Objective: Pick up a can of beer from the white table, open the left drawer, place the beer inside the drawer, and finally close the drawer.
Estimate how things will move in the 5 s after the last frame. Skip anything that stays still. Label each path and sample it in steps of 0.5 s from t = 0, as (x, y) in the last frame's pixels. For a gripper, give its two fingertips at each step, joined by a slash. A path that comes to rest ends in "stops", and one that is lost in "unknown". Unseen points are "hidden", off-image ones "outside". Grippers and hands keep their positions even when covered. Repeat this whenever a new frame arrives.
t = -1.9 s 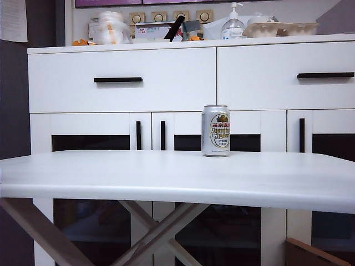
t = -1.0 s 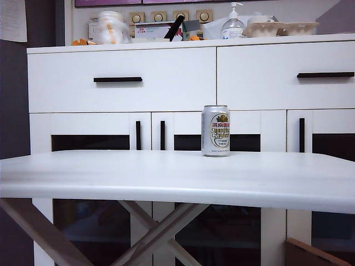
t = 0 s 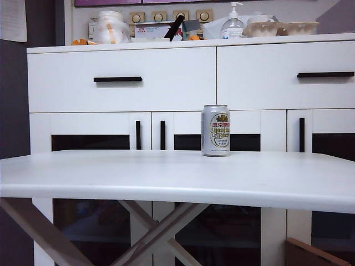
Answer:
silver beer can: (216, 131) (216, 131) (216, 131) (216, 131) (222, 103) (233, 56) hidden hidden hidden hidden hidden
robot's left gripper: outside outside outside outside outside outside outside outside (104, 13)/(104, 12) (104, 59)/(102, 36) (118, 62)/(116, 37)
robot's right gripper: outside (213, 30)/(242, 40) (196, 83)/(223, 89) (195, 127)/(221, 131) (198, 133)/(217, 136) (209, 66)/(229, 71) outside outside stops

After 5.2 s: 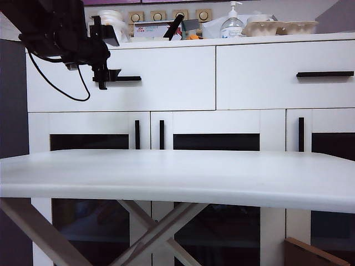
robot's left gripper: (118, 70)/(117, 46) (117, 75)/(116, 52) (119, 83)/(119, 61) (119, 86)/(119, 65) (119, 83)/(119, 71) (119, 79)/(119, 77) (121, 79)/(121, 77) (121, 78)/(121, 76) (126, 62)/(126, 59) (129, 90)/(126, 62) (125, 94)/(122, 67)

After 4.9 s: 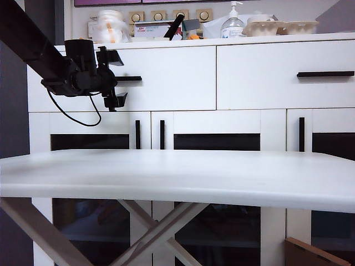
white drawer with black handle: (122, 80) (122, 80) (122, 80) (122, 80) (121, 79) (120, 78) (118, 78) (109, 73) (107, 66) (106, 59) (105, 54)
robot's left gripper: (125, 93)/(122, 66) (125, 93)/(125, 66) (123, 88)/(125, 61) (124, 80)/(124, 78) (125, 78)/(125, 76) (123, 77)/(123, 75) (123, 77)/(123, 75) (111, 73)/(110, 70) (94, 68)/(94, 65) (80, 64)/(80, 60) (64, 58)/(64, 54)

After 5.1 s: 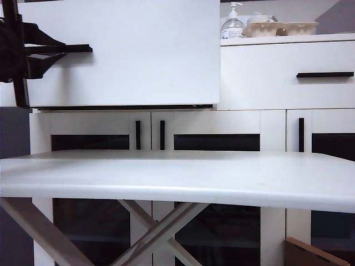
robot's left gripper: (59, 55)/(59, 51) (43, 45)/(43, 41) (32, 42)/(32, 37) (30, 68)/(27, 12) (45, 58)/outside outside outside outside outside outside outside
robot's right gripper: outside outside outside outside outside outside outside outside outside outside (142, 0)/(161, 15)

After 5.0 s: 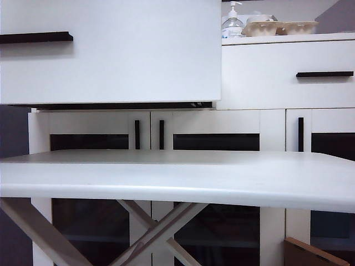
robot's left gripper: outside outside outside outside outside outside outside outside outside (47, 12)/(48, 12) (58, 19)/(59, 19)
robot's right gripper: (142, 2)/(161, 16) (138, 21)/(158, 35) (131, 13)/(160, 35) outside/(173, 2) outside (146, 4)/(146, 4) outside outside outside outside outside

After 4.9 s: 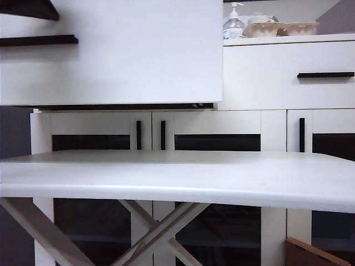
white drawer with black handle: (103, 49) (103, 51) (104, 53) (104, 54) (105, 58) (105, 61) (106, 64) (107, 68) (107, 70) (109, 73) (114, 76)
robot's left gripper: (54, 14)/(55, 14) (61, 22)/(62, 22) (66, 27)/(67, 26) (77, 32)/(78, 32) (93, 35)/(94, 35) (93, 48)/(94, 48) (98, 39)/(98, 39) (104, 44)/(105, 44) (107, 51)/(108, 50) (110, 54)/(110, 54) (117, 61)/(117, 61)

